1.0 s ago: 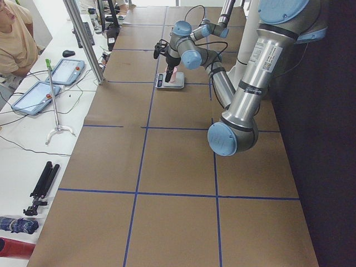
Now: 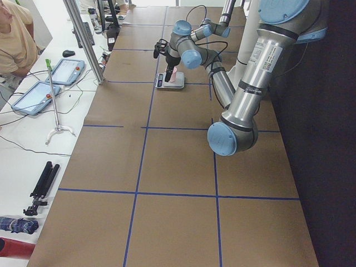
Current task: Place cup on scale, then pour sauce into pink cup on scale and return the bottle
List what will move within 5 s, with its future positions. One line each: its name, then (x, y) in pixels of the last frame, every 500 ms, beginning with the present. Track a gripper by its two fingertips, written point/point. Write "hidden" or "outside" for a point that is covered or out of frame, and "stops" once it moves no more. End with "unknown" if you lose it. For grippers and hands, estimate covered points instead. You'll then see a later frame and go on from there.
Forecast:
robot's left gripper: (167, 81)/(170, 70) (167, 82)/(170, 71) (167, 83)/(170, 71) (166, 85)/(169, 73) (158, 88)/(163, 78) (140, 99)/(148, 89) (121, 130)/(132, 118) (124, 164)/(135, 148) (134, 179)/(145, 162) (136, 181)/(146, 164) (138, 184)/(148, 167)
robot's right gripper: (174, 49)/(177, 43) (180, 48)/(182, 42) (186, 46)/(186, 40) (192, 44)/(191, 37) (194, 39)/(191, 32) (185, 25)/(182, 20) (172, 15)/(170, 10) (168, 5)/(167, 0) (168, 3)/outside (167, 3)/outside (171, 3)/outside

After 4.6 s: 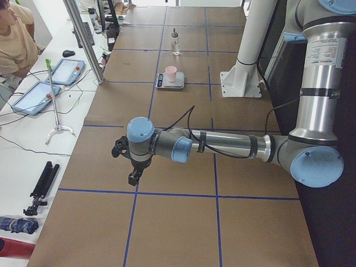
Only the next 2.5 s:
robot's left gripper: (136, 182)/(147, 165) (138, 184)/(148, 167) (138, 184)/(148, 167) (139, 185)/(149, 168) (142, 187)/(151, 169) (149, 183)/(156, 165)
robot's right gripper: (168, 3)/outside (171, 3)/outside (173, 4)/outside (174, 4)/outside stops

